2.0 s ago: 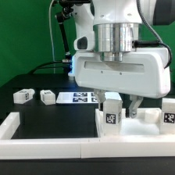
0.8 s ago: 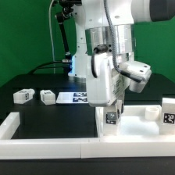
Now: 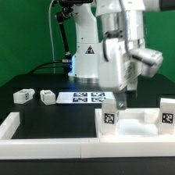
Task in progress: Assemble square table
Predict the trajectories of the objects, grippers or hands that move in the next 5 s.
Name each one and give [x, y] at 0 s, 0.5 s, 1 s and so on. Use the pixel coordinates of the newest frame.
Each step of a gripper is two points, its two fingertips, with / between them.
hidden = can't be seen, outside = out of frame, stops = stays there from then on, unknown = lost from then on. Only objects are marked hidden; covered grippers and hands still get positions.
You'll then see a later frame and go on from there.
white square tabletop: [138, 129] [138, 129] [138, 129] [138, 129] [138, 129] [138, 129] [138, 129] [138, 129] [124, 121] [111, 115] [103, 113]
white table leg: [110, 119] [110, 119] [110, 119] [110, 119] [110, 119] [110, 119] [111, 119] [111, 119] [103, 113] [110, 106] [122, 103]
white table leg: [167, 118] [167, 118] [167, 118] [167, 118] [167, 118] [167, 118] [168, 118] [168, 118] [156, 111] [147, 100] [136, 95]
gripper: [132, 98]/[125, 106] [144, 87]/[139, 94] [133, 86]/[134, 94] [129, 90]/[131, 99] [123, 105]/[127, 114] [127, 110]/[131, 120] [129, 114]/[129, 115] [129, 114]/[129, 115] [114, 108]/[114, 109] [99, 105]/[100, 105] [70, 102]/[72, 103]

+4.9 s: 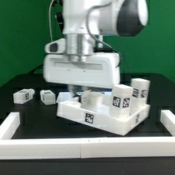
white square tabletop: [104, 113] [96, 112] [101, 112] [98, 113] [95, 114] [111, 117] [134, 122] [136, 125] [138, 129] stops
white table leg: [121, 103] [124, 103] [134, 101] [126, 99] [119, 97] [130, 98] [149, 100] [150, 102] [152, 103] stops
white table leg: [139, 95] [121, 94] [111, 92] [95, 93] [79, 95] [85, 97] [102, 100] [104, 102] [106, 104] stops
gripper: [79, 103]/[81, 103] [65, 104]/[67, 104] [69, 111]/[72, 110] [66, 113]/[67, 112] [91, 120]/[91, 120] [119, 125]/[119, 124] [131, 127]/[130, 126] [141, 131]/[141, 131] [141, 132]/[137, 131] [142, 134]/[135, 130] [136, 126]/[130, 123]

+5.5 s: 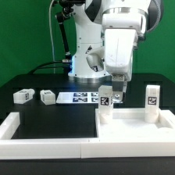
gripper: [118, 101]/[120, 101] [91, 89]/[104, 90] [69, 79]/[92, 81] [42, 84]/[69, 84] [37, 87]/[64, 86] [46, 94]/[70, 90] [48, 96]/[70, 91] [38, 93]/[59, 88] [37, 95]/[58, 90] [38, 97]/[58, 92] [43, 99]/[55, 96]

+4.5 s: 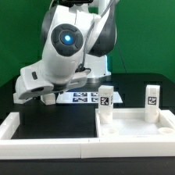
white table leg: [48, 97] [49, 97] [50, 97] [52, 84] [52, 66] [69, 51] [76, 55] [104, 53] [123, 51] [149, 54] [142, 60]
gripper: [38, 97]/[58, 92] [43, 99]/[55, 96] [45, 99]/[54, 97] [49, 78]/[59, 76] [47, 66]/[57, 64] [61, 47]/[73, 45] [72, 52]/[83, 51] [91, 47]/[104, 46] [98, 38]/[111, 38] [142, 44]/[156, 43] [136, 49]/[150, 48]

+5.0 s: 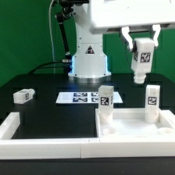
white table leg: [142, 60] [141, 76] [144, 87] [160, 104] [165, 107] [166, 110] [168, 114] [168, 115] stops
gripper: [136, 49]/[150, 48] [135, 74]/[149, 73] [136, 76]/[151, 75] [152, 94]/[167, 93] [158, 97]/[172, 96] [162, 99]/outside [160, 105]/[173, 105] [162, 106]/outside [153, 108]/outside [153, 108]/outside [153, 100]/outside

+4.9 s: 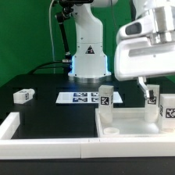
gripper: [154, 99]/outside [155, 97]/outside [152, 97]/outside [152, 103]/outside [154, 109]/outside [162, 109]/outside [162, 108]/[171, 111] [162, 108]/[167, 111] [158, 105]/outside [155, 107]/outside [156, 106]/outside

